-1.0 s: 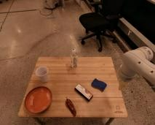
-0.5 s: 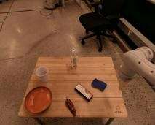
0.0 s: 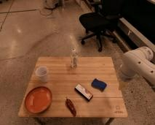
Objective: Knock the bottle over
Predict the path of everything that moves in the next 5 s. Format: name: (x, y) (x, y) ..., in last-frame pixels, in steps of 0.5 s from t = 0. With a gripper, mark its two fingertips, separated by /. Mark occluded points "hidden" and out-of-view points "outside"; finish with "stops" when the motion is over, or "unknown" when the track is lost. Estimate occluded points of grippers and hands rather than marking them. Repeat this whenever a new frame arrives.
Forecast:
robot's right gripper: (119, 89)/(115, 74) (119, 89)/(115, 74) (118, 88)/(115, 73) (107, 74)/(103, 61) (99, 68)/(95, 57) (91, 65)/(88, 55) (86, 64)/(82, 55) (80, 65)/(76, 56) (76, 68)/(72, 59) (75, 72)/(70, 63) (81, 67)/(76, 58)

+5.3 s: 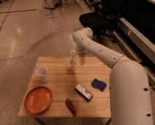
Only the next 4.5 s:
clear plastic bottle: (73, 61) (73, 60) (73, 59) (72, 59) (72, 59) (72, 59) (73, 59) (73, 59) (73, 59) (70, 60)
robot's right gripper: (80, 64)/(76, 54) (75, 61)/(71, 51) (70, 59)/(66, 49) (69, 62)/(65, 52) (66, 61)/(62, 51) (69, 58)/(65, 49) (78, 60)/(75, 51) (87, 64)/(84, 54) (82, 67)/(79, 58) (76, 69)/(72, 60)

